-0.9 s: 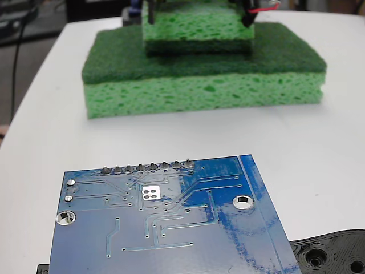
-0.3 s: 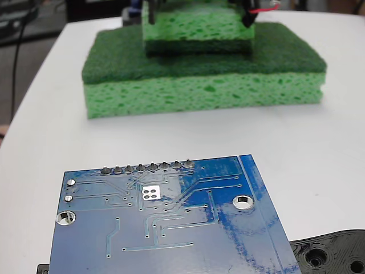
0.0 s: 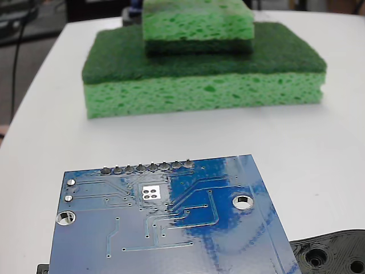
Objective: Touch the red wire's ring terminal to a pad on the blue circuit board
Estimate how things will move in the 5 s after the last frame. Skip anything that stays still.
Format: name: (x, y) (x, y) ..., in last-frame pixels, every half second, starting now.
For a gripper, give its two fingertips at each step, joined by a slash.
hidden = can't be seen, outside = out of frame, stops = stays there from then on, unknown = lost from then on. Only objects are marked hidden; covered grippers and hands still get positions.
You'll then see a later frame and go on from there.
red wire with ring terminal: hidden hidden (132, 5) (142, 36) (159, 89) (167, 129) (169, 142) (164, 151) (156, 155) stops
black robot gripper: outside outside outside outside (1, 83)/(145, 73) (2, 99)/(145, 91) (6, 114)/(148, 103) (6, 122)/(142, 112) (4, 123)/(137, 117) stops

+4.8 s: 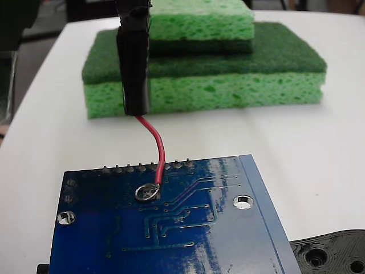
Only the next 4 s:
red wire with ring terminal: (156, 155) hidden hidden hidden hidden (265, 7) (256, 7) stops
black robot gripper: (4, 122)/(137, 115) outside outside outside outside (151, 23)/(246, 26) (144, 22)/(238, 26) stops

